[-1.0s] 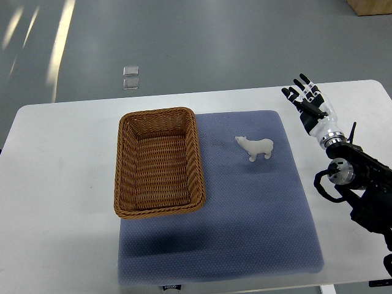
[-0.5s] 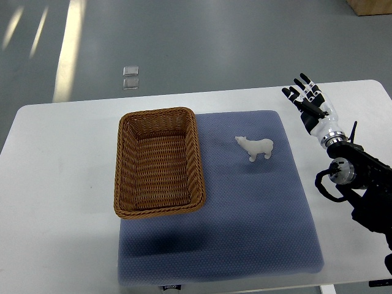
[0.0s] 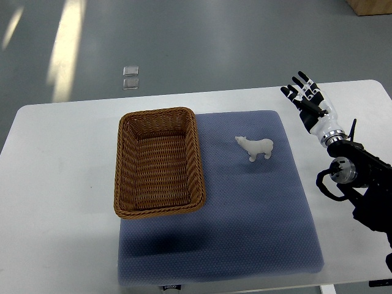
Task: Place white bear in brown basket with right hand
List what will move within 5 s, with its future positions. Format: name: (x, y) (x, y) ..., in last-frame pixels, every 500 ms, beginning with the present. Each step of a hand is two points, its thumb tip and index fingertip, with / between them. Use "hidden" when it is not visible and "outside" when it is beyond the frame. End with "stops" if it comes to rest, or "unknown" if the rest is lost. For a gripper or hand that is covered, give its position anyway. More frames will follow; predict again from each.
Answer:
white toy bear: (255, 148) (255, 148) (255, 148) (255, 148) (255, 148) (255, 148) (255, 146) (255, 140) (256, 134) (232, 96) (164, 125)
black and white robot hand: (293, 100)/(282, 88) (283, 106)/(269, 94) (247, 113)/(256, 99) (250, 135)/(247, 110) (254, 157)/(238, 120) (256, 162)/(238, 125) (255, 155)/(241, 128) (256, 149)/(244, 127) (257, 142)/(247, 127) (234, 105)/(223, 89) (170, 135)/(153, 119)

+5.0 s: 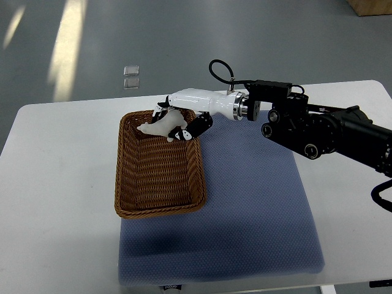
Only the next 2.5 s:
white toy bear: (164, 126) (151, 148) (145, 157) stops
black and white robot hand: (170, 135)/(153, 119) (172, 142)/(147, 118) (179, 131)/(156, 100) (204, 118)/(186, 89) (239, 111)/(223, 89) (274, 104)/(261, 89)

